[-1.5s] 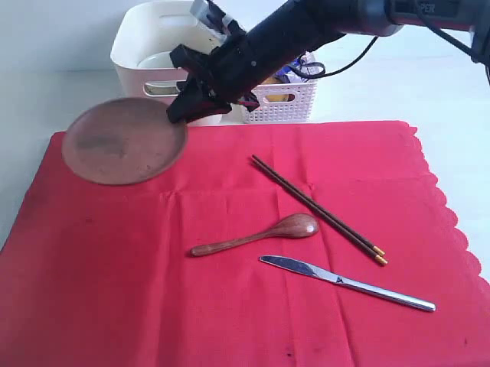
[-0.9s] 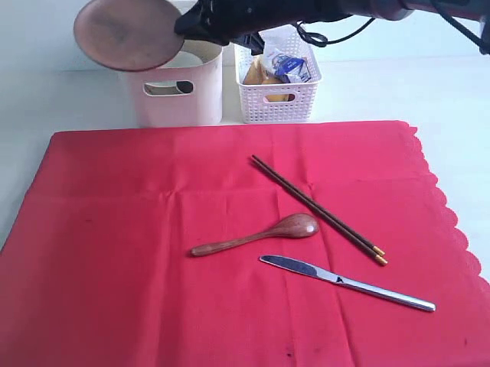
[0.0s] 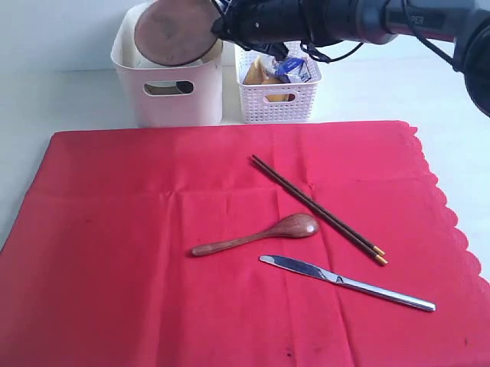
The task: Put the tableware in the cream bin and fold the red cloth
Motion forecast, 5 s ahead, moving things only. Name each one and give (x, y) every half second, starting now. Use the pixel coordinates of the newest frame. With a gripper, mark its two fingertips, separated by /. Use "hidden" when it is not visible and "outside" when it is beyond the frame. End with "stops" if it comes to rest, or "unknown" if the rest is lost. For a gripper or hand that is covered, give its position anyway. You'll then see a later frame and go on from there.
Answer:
brown wooden plate: (177, 30) (176, 43) (175, 56) (175, 61) stops
wooden spoon: (262, 235) (262, 235) (262, 235) (262, 235) (262, 235) (262, 236) (266, 230) (267, 213) (255, 178) (220, 82) (190, 36)
robot's right gripper: (212, 26)/(219, 32) (193, 14)/(215, 31) (253, 31)/(258, 31) (311, 123)/(312, 123) (279, 206)/(292, 194) (277, 244)/(295, 213) (281, 243)/(292, 220) (280, 216)/(282, 212) (264, 188)/(267, 184) (224, 91)/(228, 88) (189, 39)/(194, 37)

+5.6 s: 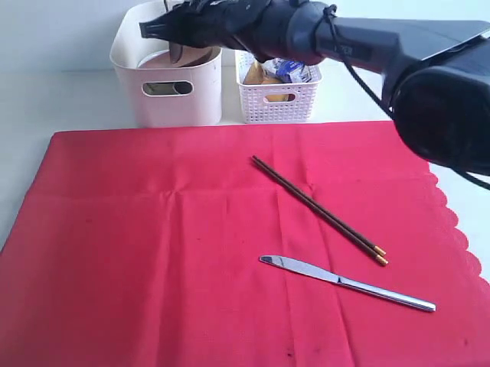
wooden spoon: (171, 27) (150, 61) (142, 70) stops
pair of dark chopsticks: (318, 209) (318, 209) (318, 209) (318, 209) (318, 209) (318, 209) (319, 209) (319, 208) (319, 201) (309, 178) (260, 122)
robot's right gripper: (171, 21)/(176, 21) (155, 39)/(186, 35) (134, 29)/(165, 23) (194, 62)/(221, 53) (264, 150)/(289, 133) (312, 206)/(335, 187) (309, 218)/(331, 200) (313, 217)/(320, 211) (313, 212)/(320, 206) (308, 186)/(315, 180) (250, 148)/(258, 143)

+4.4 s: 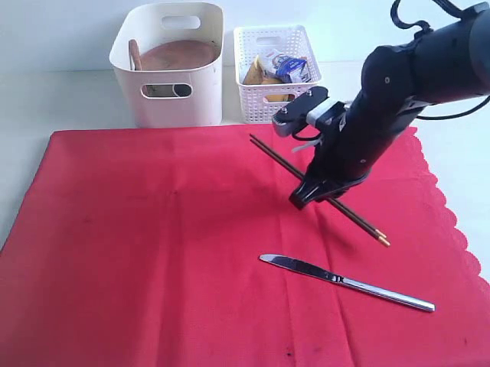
pair of dark chopsticks: (319, 190) (270, 134) (221, 77) (172, 21) (173, 26) (175, 32) (172, 41) stops
robot's right gripper: (312, 197)/(320, 190) (268, 159)/(276, 154) (184, 62)/(193, 58) outside outside (173, 9)/(186, 10) (148, 8)/(174, 13) outside outside outside (150, 7)/(167, 3)

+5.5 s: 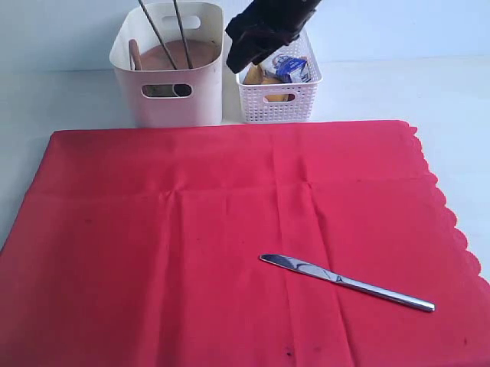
steel table knife: (347, 283) (347, 283) (347, 283) (347, 283) (347, 283) (344, 279) (343, 277) (349, 284) (357, 300) stops
robot's right gripper: (229, 67)/(250, 60) (249, 86)/(272, 80) (294, 197)/(317, 184) (305, 289)/(325, 263) (328, 300)/(350, 276) (323, 291)/(346, 269) (325, 284)/(341, 270) (331, 281)/(338, 275) (340, 294)/(345, 287) (342, 289)/(343, 288) (340, 292)/(347, 284)

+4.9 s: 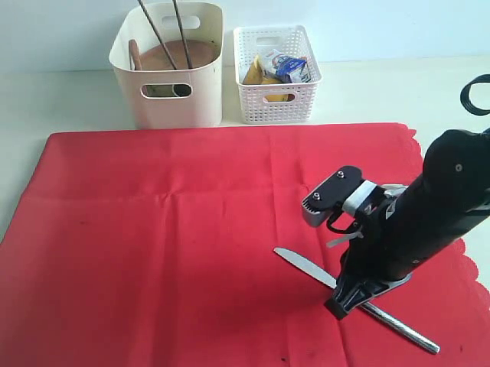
pair of dark chopsticks: (172, 41) (172, 41) (172, 41) (172, 41) (172, 41) (172, 41) (172, 41) (172, 41) (172, 41) (172, 41) (157, 42)
steel table knife: (356, 300) (356, 300) (348, 297) (374, 296) (332, 214) (232, 74) (180, 14) (174, 18) (176, 24) (180, 34) (178, 53)
robot's right gripper: (343, 289)/(344, 287) (341, 315)/(360, 293) (332, 315)/(352, 295) (361, 295)/(368, 290) (324, 221)/(330, 217) (218, 65)/(225, 63) outside (172, 5)/(178, 6) (171, 5)/(178, 6) (172, 18)/(178, 17) (166, 24)/(185, 19)

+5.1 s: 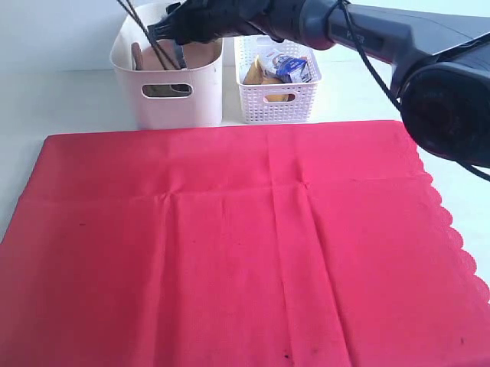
robot's left gripper: outside outside outside outside outside outside outside outside outside outside (22, 145)/(25, 145)
robot's right gripper: (163, 25)/(188, 18) (167, 3)/outside outside (224, 32)/(224, 32) (266, 116)/(266, 116) (318, 169)/(318, 169) (384, 198)/(384, 198) (386, 202)/(386, 202) stops

